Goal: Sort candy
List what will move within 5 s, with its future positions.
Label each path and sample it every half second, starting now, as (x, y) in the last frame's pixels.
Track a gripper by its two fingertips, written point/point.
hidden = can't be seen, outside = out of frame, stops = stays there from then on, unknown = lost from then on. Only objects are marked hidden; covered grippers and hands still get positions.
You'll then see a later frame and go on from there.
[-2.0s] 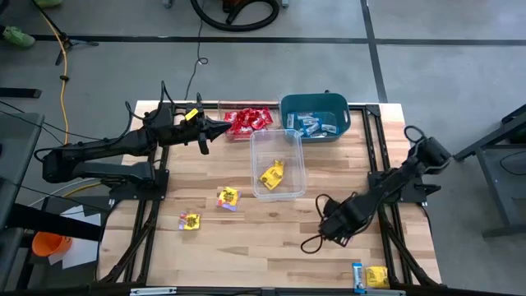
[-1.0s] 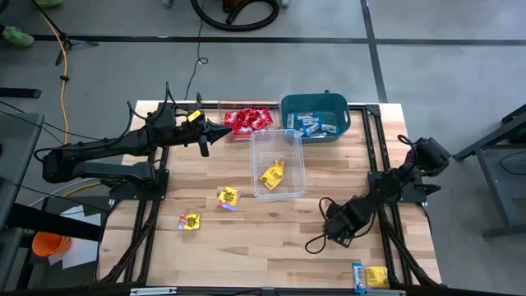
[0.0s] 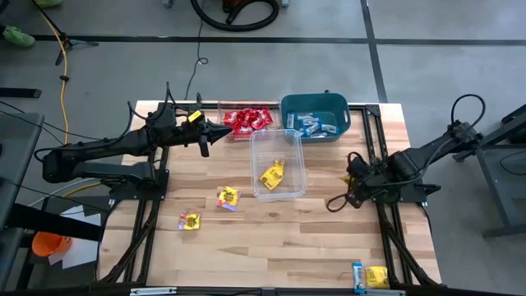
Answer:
yellow candy packet: (349, 178) (310, 145) (295, 130) (285, 137) (273, 162) (267, 170) stops
robot's left gripper: (232, 129)/(232, 129) (232, 128)/(232, 128) (234, 143)/(234, 143) (234, 142)/(234, 142) (234, 142)/(234, 142) (234, 142)/(234, 142) (234, 141)/(234, 141) (234, 141)/(234, 141) (234, 141)/(234, 141) (233, 139)/(233, 139) (230, 144)/(232, 151)
robot's right gripper: (353, 184)/(353, 184) (299, 150)/(299, 150) (291, 131)/(291, 131) (284, 137)/(284, 137) (280, 160)/(281, 157) (279, 158)/(281, 147) (304, 140)/(306, 128) (303, 151)/(304, 141) (300, 150)/(300, 149) stops

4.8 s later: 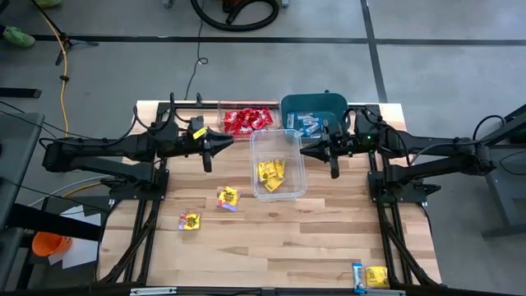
yellow and purple candy packet: (228, 198) (228, 198) (228, 198) (229, 198) (229, 194) (227, 173) (242, 145) (256, 148) (270, 159) (276, 181) (278, 186)
robot's left gripper: (232, 138)/(233, 141) (224, 174)/(223, 187) (223, 191)/(221, 204) (229, 191)/(228, 203) (227, 202)/(227, 203) (226, 176)/(226, 176) (244, 147)/(244, 147) (250, 146)/(250, 146) (278, 155)/(279, 156) (278, 162)/(278, 170) (256, 128)/(257, 140)
robot's right gripper: (300, 152)/(300, 152) (300, 152)/(300, 152) (301, 154)/(301, 154) (301, 154)/(301, 154) (301, 154)/(301, 154) (302, 154)/(302, 154) (300, 149)/(300, 149) (300, 148)/(300, 148) (300, 138)/(300, 138) (300, 138)/(300, 138) (305, 129)/(305, 129)

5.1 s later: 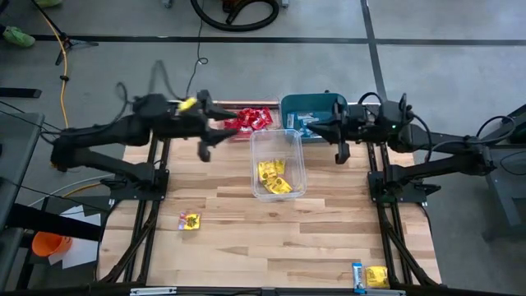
blue candy bar: (358, 277) (358, 277) (358, 277) (358, 277) (358, 277) (358, 277) (358, 277) (360, 278) (340, 262) (320, 213) (300, 157)
robot's left gripper: (243, 118)/(243, 131) (231, 136)/(231, 137) (232, 136)/(232, 136) (232, 136)/(232, 136) (233, 139)/(233, 139) (233, 138)/(233, 138) (233, 138)/(233, 138) (233, 136)/(233, 136) (233, 135)/(233, 135) (232, 131)/(232, 131) (229, 128)/(229, 128)
robot's right gripper: (307, 126)/(307, 126) (305, 131)/(305, 131) (305, 131)/(305, 131) (290, 157)/(290, 154) (341, 219)/(348, 211) (354, 265)/(365, 262) (353, 274)/(364, 271) (354, 272)/(363, 269) (344, 260)/(344, 260) (311, 220)/(311, 220) (298, 152)/(298, 152)

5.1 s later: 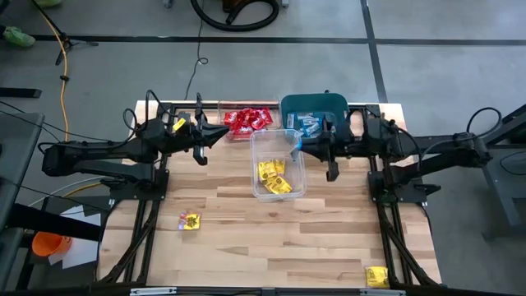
blue candy bar: (296, 146) (304, 111) (314, 102) (310, 111) (302, 117) stops
yellow candy packet: (377, 277) (377, 277) (377, 277) (377, 277) (377, 277) (377, 277) (377, 277) (377, 277) (374, 278) (360, 272) (323, 235)
robot's left gripper: (230, 129)/(230, 129) (230, 131)/(230, 131) (230, 131)/(230, 131) (230, 132)/(230, 132) (232, 135)/(232, 135) (233, 139)/(233, 139) (233, 139)/(233, 139) (233, 139)/(233, 139) (233, 141)/(233, 141) (233, 140)/(233, 140) (231, 135)/(231, 135)
robot's right gripper: (297, 147)/(297, 147) (297, 129)/(297, 129) (322, 88)/(322, 88) (316, 105)/(323, 103) (310, 132)/(317, 128) (341, 209)/(350, 202) (365, 260)/(377, 253) (375, 275)/(386, 265) (367, 281)/(377, 270) (370, 273)/(371, 272) (314, 248)/(314, 248)

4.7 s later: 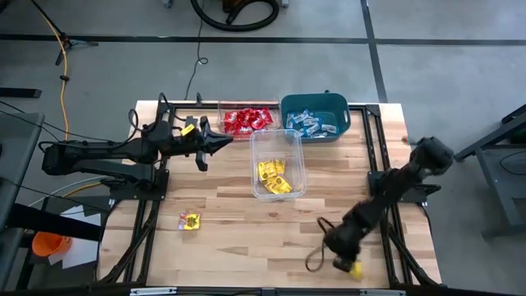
yellow candy packet: (354, 269) (295, 205) (290, 153) (287, 143) (279, 148) (271, 155) (265, 161) stops
yellow and purple candy packet: (190, 221) (190, 221) (190, 221) (190, 221) (190, 221) (190, 221) (190, 221) (190, 221) (191, 223) (207, 202) (228, 169)
robot's left gripper: (233, 139)/(233, 139) (230, 134)/(230, 134) (230, 134)/(230, 134) (230, 134)/(230, 134) (230, 134)/(230, 134) (231, 135)/(231, 135) (226, 177)/(226, 180) (201, 202)/(201, 213) (194, 211)/(194, 223) (195, 219)/(195, 220) (227, 155)/(227, 155)
robot's right gripper: (351, 267)/(351, 267) (296, 208)/(296, 208) (298, 144)/(298, 144) (296, 140)/(296, 140) (279, 145)/(280, 144) (276, 151)/(280, 139) (299, 138)/(306, 123) (320, 139)/(328, 126) (322, 139)/(330, 126) (322, 137)/(331, 124) (319, 135)/(327, 122)

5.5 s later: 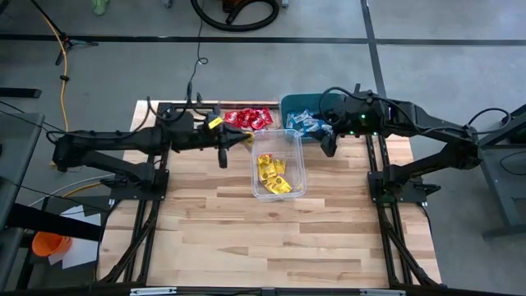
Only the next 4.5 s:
yellow and purple candy packet: (248, 139) (259, 134) (268, 132) (271, 141) (273, 149) (275, 156) stops
robot's left gripper: (249, 133)/(249, 133) (261, 134)/(261, 134) (274, 124)/(275, 128) (258, 134)/(261, 144) (231, 141)/(231, 141) (212, 150)/(212, 150) (214, 154)/(214, 154) (215, 155)/(215, 155) (211, 143)/(211, 143) (211, 140)/(211, 140)
robot's right gripper: (307, 133)/(313, 118) (307, 134)/(313, 119) (306, 133)/(312, 119) (310, 138)/(316, 123) (316, 143)/(319, 137) (317, 147)/(317, 146) (327, 155)/(327, 155) (327, 162)/(327, 162) (325, 169)/(325, 169) (324, 172)/(324, 172)

